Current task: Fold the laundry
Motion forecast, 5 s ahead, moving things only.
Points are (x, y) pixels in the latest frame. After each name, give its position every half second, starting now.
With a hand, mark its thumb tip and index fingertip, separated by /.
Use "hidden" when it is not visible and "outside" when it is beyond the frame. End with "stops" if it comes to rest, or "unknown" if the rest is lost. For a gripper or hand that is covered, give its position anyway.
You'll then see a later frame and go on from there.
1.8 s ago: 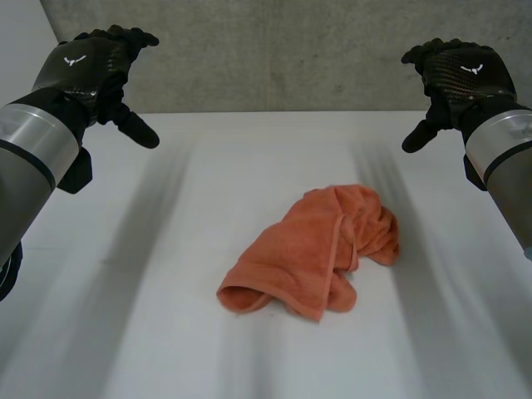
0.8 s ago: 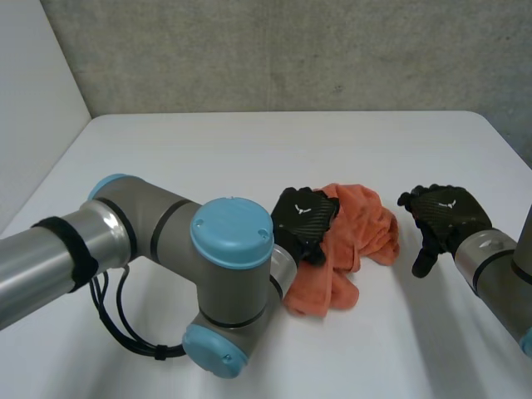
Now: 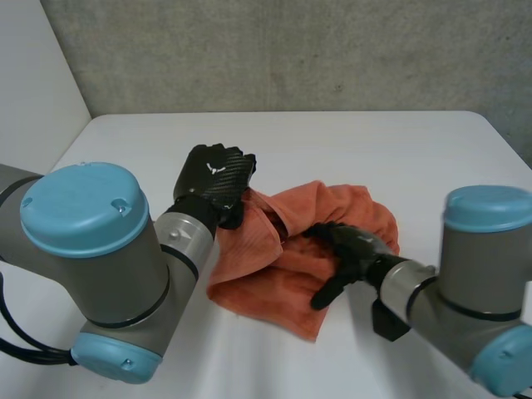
orange towel: (298, 253) (274, 179) (250, 180) (238, 201) (232, 206) (234, 208) (240, 239) (249, 142) (263, 150) (269, 209) (269, 212)
left robot hand: (239, 217)/(252, 169) (186, 114)/(191, 71) (173, 90)/(175, 54) (168, 104)/(171, 70) (161, 111)/(165, 76) (144, 118)/(146, 84) (151, 180)/(157, 153) (138, 134)/(144, 107) (146, 182)/(155, 152) (167, 261)/(177, 225) (167, 274)/(177, 231)
right robot hand: (316, 305)/(305, 234) (337, 230)/(321, 176) (331, 230)/(315, 166) (327, 234)/(321, 173) (312, 221)/(314, 178) (337, 170)/(332, 142) (373, 196)/(357, 173) (390, 130)/(375, 105) (392, 178)/(373, 144) (395, 255)/(374, 217) (408, 258)/(388, 221)

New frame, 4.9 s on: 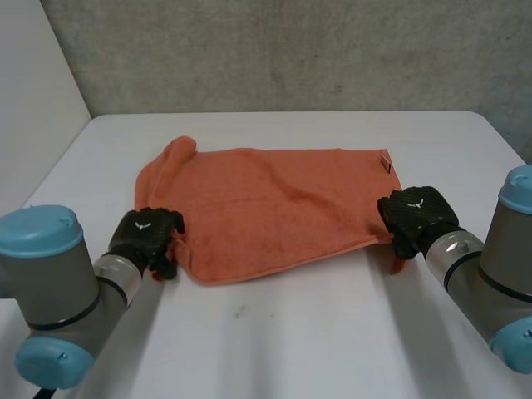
orange towel: (268, 209) (276, 226) (284, 243) (281, 225) (275, 200) (279, 203) (285, 213) (291, 224) stops
left robot hand: (172, 273)/(181, 229) (148, 275)/(160, 238) (124, 277)/(140, 247) (126, 256)/(141, 224) (135, 228)/(149, 192) (141, 218)/(157, 176) (148, 212)/(166, 164) (154, 206)/(174, 151) (140, 212)/(163, 150) (137, 208)/(163, 151) (143, 202)/(171, 145)
right robot hand: (402, 254)/(384, 217) (430, 275)/(403, 240) (457, 296)/(421, 262) (438, 270)/(409, 237) (408, 232)/(390, 199) (408, 211)/(393, 172) (415, 195)/(402, 147) (423, 179)/(411, 123) (452, 213)/(441, 148) (458, 263)/(439, 200) (455, 268)/(436, 204)

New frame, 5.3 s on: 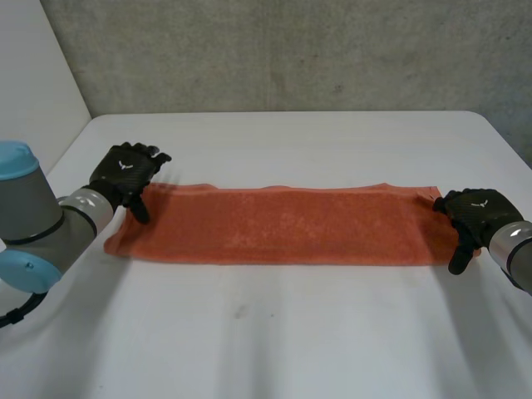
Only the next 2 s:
orange towel: (292, 225) (289, 225) (287, 224) (287, 224) (311, 225)
left robot hand: (145, 220)/(169, 158) (134, 211)/(157, 148) (146, 220)/(170, 153) (162, 238)/(185, 169) (164, 242)/(187, 173)
right robot hand: (455, 270)/(435, 207) (455, 270)/(435, 207) (453, 270)/(432, 208) (462, 267)/(445, 222) (506, 241)/(499, 215)

